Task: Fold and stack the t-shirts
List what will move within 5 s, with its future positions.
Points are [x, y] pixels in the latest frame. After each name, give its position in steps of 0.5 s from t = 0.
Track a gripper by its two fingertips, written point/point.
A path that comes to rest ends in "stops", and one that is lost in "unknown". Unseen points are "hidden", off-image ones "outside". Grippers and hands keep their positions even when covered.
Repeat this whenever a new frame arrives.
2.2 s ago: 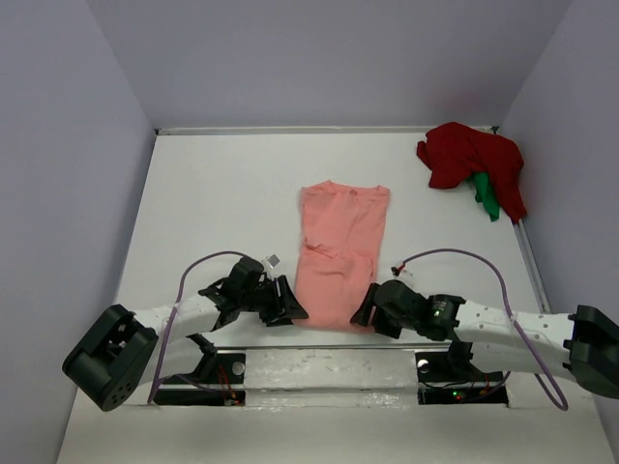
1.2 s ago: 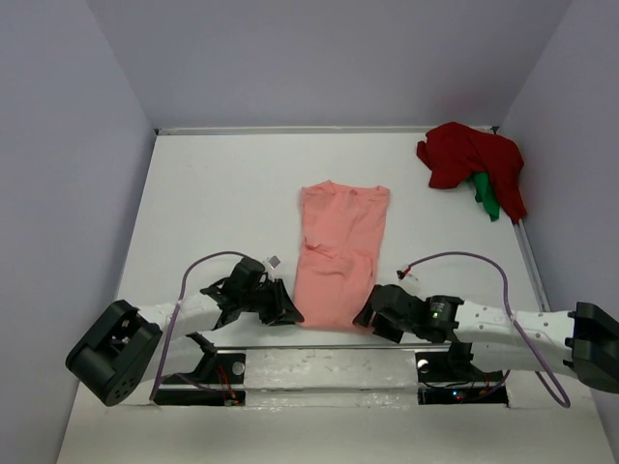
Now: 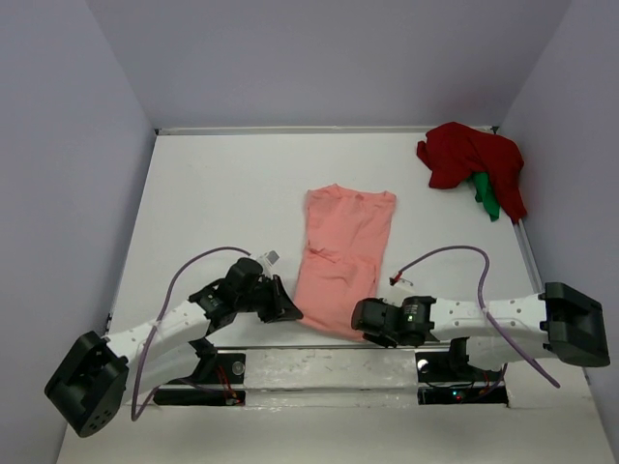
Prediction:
pink t-shirt: [344, 259] [344, 257] [341, 241] [339, 241] [339, 242] [337, 232] [335, 223] [337, 212] [340, 193] [346, 177] [351, 172]
robot's left gripper: [300, 314]/[301, 314] [306, 318]/[307, 318] [323, 294]/[324, 294] [326, 303]/[326, 303] [318, 300]/[319, 300] [314, 275]/[315, 275] [300, 242]/[300, 241] [317, 203]/[317, 203] [313, 174]/[313, 174] [318, 152]/[318, 152] [321, 159]/[323, 159]
robot's right gripper: [367, 335]/[367, 335] [369, 329]/[369, 329] [382, 302]/[382, 302] [383, 283]/[383, 283] [381, 287]/[381, 287] [377, 255]/[377, 255] [370, 231]/[370, 231] [362, 202]/[362, 202] [368, 179]/[368, 179] [375, 160]/[375, 160] [379, 168]/[379, 168]

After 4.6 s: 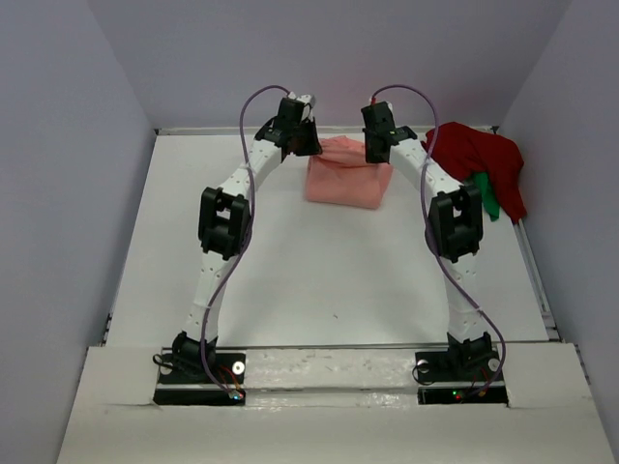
pink t-shirt: [348, 173] [351, 171] [352, 170] [352, 170] [351, 175] [350, 185] [346, 223] [350, 239] [354, 241] [357, 241] [360, 241]
robot's left gripper: [319, 151]/[320, 151] [315, 158]/[327, 159] [302, 155]/[324, 157] [298, 139]/[324, 141] [304, 161]/[330, 161] [301, 156]/[329, 156] [286, 162]/[316, 159] [293, 189]/[323, 187] [325, 203]/[325, 203] [335, 227]/[335, 227] [351, 219]/[351, 219]
robot's right gripper: [379, 158]/[379, 158] [378, 164]/[380, 164] [380, 162]/[401, 160] [375, 156]/[375, 156] [358, 167]/[358, 167] [351, 191]/[351, 191] [343, 233]/[343, 233] [356, 242]/[356, 242] stops

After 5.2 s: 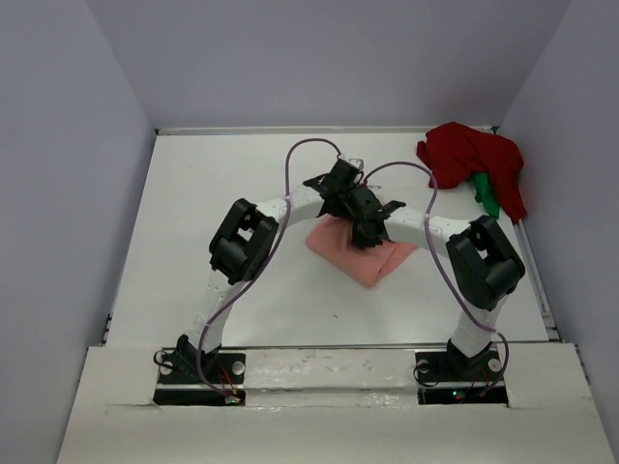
pink t-shirt: [361, 241] [358, 242] [354, 246] [353, 246] [352, 246] [352, 249] [350, 250] [346, 252] [342, 255] stops
robot's left gripper: [354, 216]/[354, 216] [349, 218]/[349, 218] [337, 225]/[337, 225] [324, 232]/[324, 232] [328, 242]/[328, 242] [337, 255]/[337, 255] [341, 277]/[341, 277] [331, 270]/[331, 270] [313, 261]/[313, 261] [309, 253]/[317, 253] [277, 218]/[291, 214]
robot's right gripper: [358, 245]/[358, 245] [361, 237]/[365, 237] [373, 236]/[373, 236] [372, 246]/[372, 246] [369, 255]/[369, 255] [369, 250]/[369, 250] [365, 242]/[365, 242] [365, 247]/[365, 247] [358, 265]/[358, 265] [356, 256]/[379, 255] [377, 226]/[397, 229]

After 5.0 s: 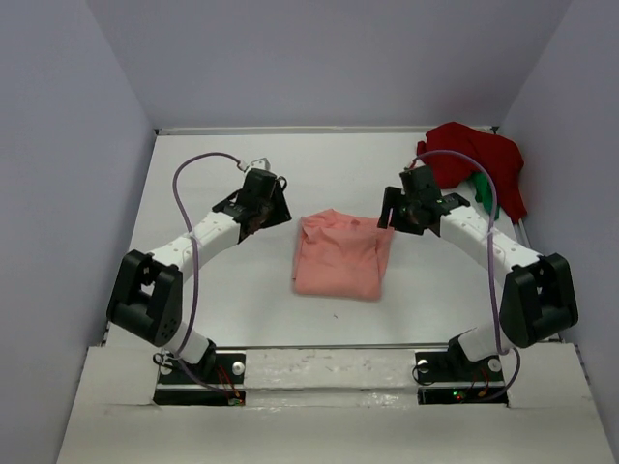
pink t-shirt: [341, 255] [341, 255] [341, 255] [341, 255] [341, 255] [341, 255] [343, 256] [347, 254] [356, 246] [358, 241] [360, 230]
robot's left gripper: [277, 218]/[291, 214] [302, 214]/[311, 212] [301, 221]/[307, 219] [303, 229]/[310, 227] [304, 232]/[311, 230] [306, 231]/[310, 230] [308, 230]/[308, 230] [316, 217]/[316, 217] [332, 207]/[332, 207] [329, 205]/[329, 205] [341, 180]/[341, 180]
robot's right gripper: [377, 226]/[397, 229] [367, 237]/[380, 240] [365, 240]/[377, 242] [366, 231]/[378, 233] [365, 234]/[377, 237] [369, 237]/[369, 237] [378, 236]/[378, 236] [385, 235]/[385, 235] [395, 226]/[395, 226] [390, 216]/[390, 216] [395, 214]/[395, 214]

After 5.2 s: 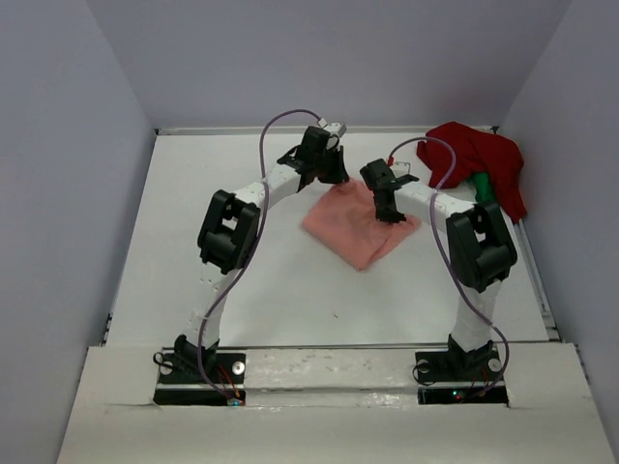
pink t-shirt: [361, 223] [361, 224] [360, 226] [360, 226] [360, 226] [360, 226] [354, 237] [348, 250] [341, 263] stops
robot's left gripper: [348, 179]/[348, 179] [350, 190]/[350, 190] [328, 180]/[351, 182] [292, 167]/[321, 165] [285, 176]/[285, 175] [289, 183]/[289, 183] [288, 186]/[288, 186] [286, 183]/[286, 183] [291, 191]/[291, 191] stops
robot's right gripper: [395, 219]/[395, 219] [393, 218]/[393, 218] [392, 221]/[407, 224] [387, 217]/[387, 217] [347, 221]/[347, 221] [320, 222]/[320, 222] [319, 233]/[319, 233] [316, 278]/[316, 278] [346, 293]/[346, 293] [326, 289]/[326, 289] [343, 299]/[343, 299]

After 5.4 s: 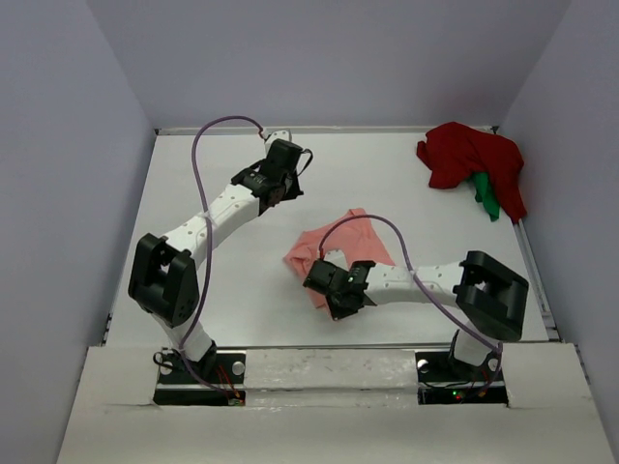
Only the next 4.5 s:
robot's left gripper: [292, 190]/[292, 190] [290, 188]/[290, 188] [290, 193]/[291, 193] [284, 231]/[294, 230] [285, 231]/[290, 230] [285, 236]/[292, 234] [297, 253]/[305, 251] [292, 253]/[301, 252] [293, 257]/[299, 256] [293, 254]/[295, 253]
robot's right gripper: [337, 314]/[337, 314] [306, 314]/[306, 314] [319, 286]/[328, 282] [365, 235]/[377, 235] [350, 237]/[361, 236] [348, 235]/[358, 234] [348, 235]/[358, 234] [349, 234]/[359, 233] [350, 235]/[356, 235] [353, 235]/[353, 235]

